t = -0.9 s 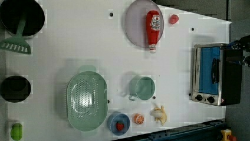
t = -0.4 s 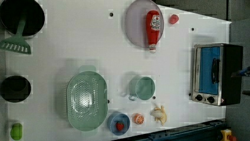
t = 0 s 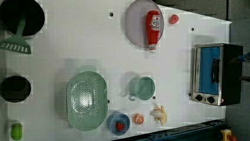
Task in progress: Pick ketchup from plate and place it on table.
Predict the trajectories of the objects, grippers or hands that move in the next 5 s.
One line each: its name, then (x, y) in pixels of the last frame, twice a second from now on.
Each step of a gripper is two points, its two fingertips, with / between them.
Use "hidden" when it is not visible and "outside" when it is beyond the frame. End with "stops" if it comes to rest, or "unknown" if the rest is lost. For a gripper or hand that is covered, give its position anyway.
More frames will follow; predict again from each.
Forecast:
red ketchup bottle: (153, 30) (153, 30) (153, 30) (153, 30) (153, 30) (154, 29) (155, 26) (156, 28) (179, 28) (212, 38) (197, 61)
black robot gripper: (231, 61)/(240, 78) (188, 51)/(199, 65) (173, 45)/(185, 56) (158, 40)/(170, 47) (147, 35)/(160, 39) (145, 31)/(157, 34) (146, 27)/(157, 30) (147, 28)/(158, 31) (170, 28)/(181, 31) (201, 37)/(212, 41) (187, 60)/(198, 63)

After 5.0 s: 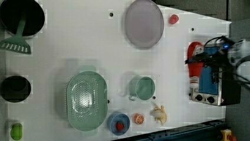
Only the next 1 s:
red ketchup bottle: (195, 63) (175, 74) (168, 76)
black robot gripper: (185, 62)/(196, 65) (167, 74)/(178, 76) (168, 73)/(179, 78)

